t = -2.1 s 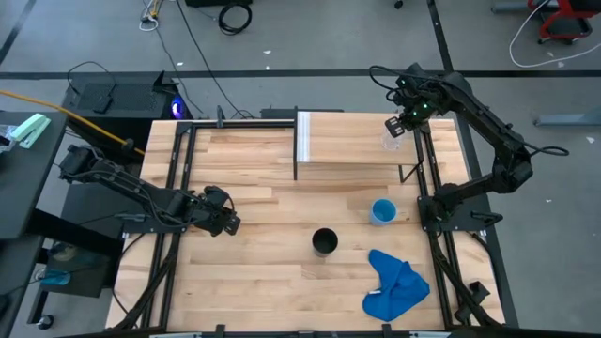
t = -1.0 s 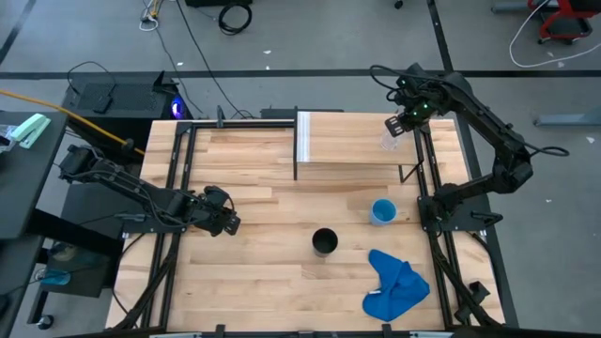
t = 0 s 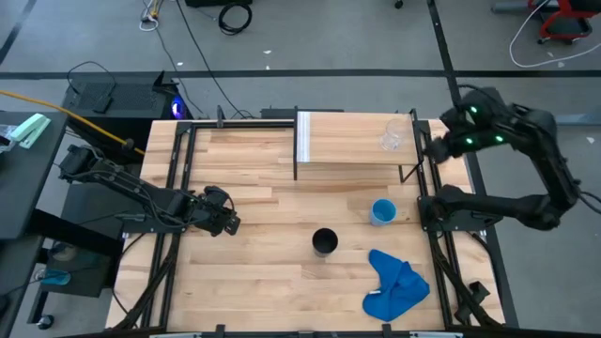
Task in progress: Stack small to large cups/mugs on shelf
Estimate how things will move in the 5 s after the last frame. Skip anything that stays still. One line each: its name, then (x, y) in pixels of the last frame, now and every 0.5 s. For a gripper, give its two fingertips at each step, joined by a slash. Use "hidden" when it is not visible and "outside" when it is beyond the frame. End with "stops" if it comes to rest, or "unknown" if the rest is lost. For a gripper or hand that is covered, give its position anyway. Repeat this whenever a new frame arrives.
blue plastic cup: (382, 212) (382, 212) (382, 212) (382, 212) (382, 212) (381, 212) (380, 213) (378, 209) (372, 182) (364, 130) (360, 115)
robot's right gripper: (418, 154)/(421, 153) (423, 182)/(425, 181) (403, 200)/(406, 198) (395, 203)/(398, 201) (388, 206)/(391, 203) (387, 206)/(390, 203) (385, 207)/(387, 204) (385, 207)/(385, 207) (382, 170)/(383, 170) (377, 104)/(377, 104) (365, 108)/(365, 108)

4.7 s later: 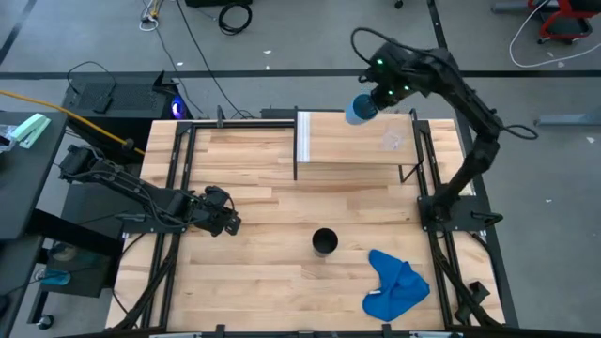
blue plastic cup: (361, 109) (359, 120) (361, 128) (363, 128) (363, 128) (362, 129) (359, 129) stops
robot's right gripper: (371, 104)/(371, 104) (367, 113)/(367, 113) (369, 122)/(369, 122) (370, 121)/(370, 121) (371, 120)/(371, 120) (369, 121)/(369, 121) (367, 122)/(367, 121) (365, 124)/(365, 123) (364, 124)/(366, 123) (364, 123)/(367, 120) (369, 116)/(373, 114)

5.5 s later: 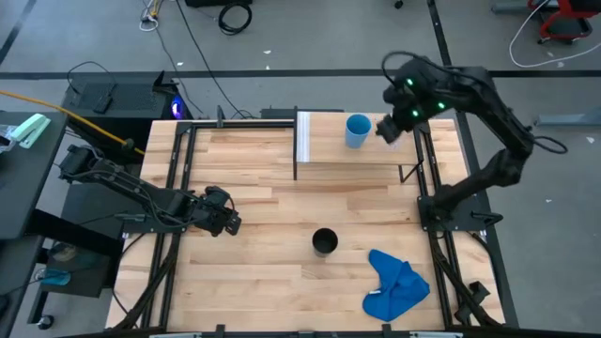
tall black cup: (324, 242) (324, 242) (324, 242) (324, 242) (324, 242) (324, 242) (325, 243) (325, 236) (326, 199) (325, 145) (324, 125)
robot's right gripper: (375, 134)/(377, 132) (361, 202)/(361, 196) (335, 224)/(335, 219) (330, 235)/(330, 230) (325, 233)/(325, 228) (326, 235)/(325, 230) (325, 235)/(325, 231) (326, 232)/(326, 232) (324, 166)/(324, 166) (343, 107)/(343, 107) (329, 118)/(329, 118)

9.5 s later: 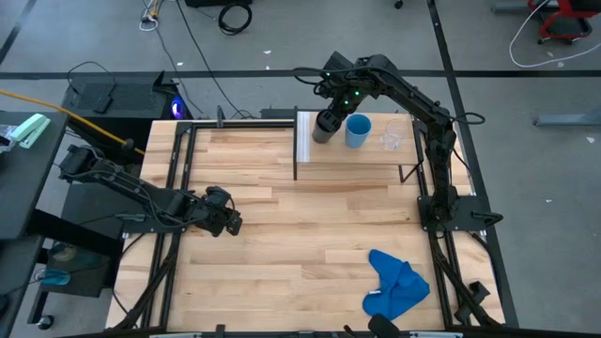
robot's right gripper: (332, 117)/(333, 116) (330, 119)/(334, 115) (328, 119)/(331, 115) (331, 115)/(335, 111) (358, 108)/(362, 104) (411, 147)/(406, 138) (385, 241)/(377, 231) (415, 188)/(408, 181) (435, 164)/(429, 158) (437, 163)/(431, 158) (412, 187)/(407, 182)

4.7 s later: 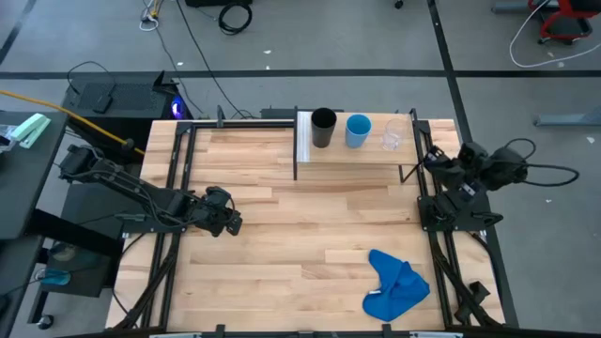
robot's left gripper: (239, 213)/(241, 214) (239, 213)/(241, 214) (238, 218)/(239, 219) (238, 218)/(240, 219) (222, 177)/(220, 180) (202, 163)/(201, 166) (203, 163)/(203, 166) (205, 165)/(205, 167) (221, 178)/(221, 180) (228, 187)/(228, 190) (232, 193)/(232, 196)
robot's right gripper: (429, 169)/(424, 164) (404, 194)/(400, 189) (396, 200)/(392, 195) (396, 200)/(393, 195) (396, 200)/(393, 195) (395, 201)/(392, 195) (394, 202)/(390, 197) (393, 202)/(390, 197) (393, 202)/(390, 197) (386, 209)/(383, 204) (380, 215)/(379, 209)

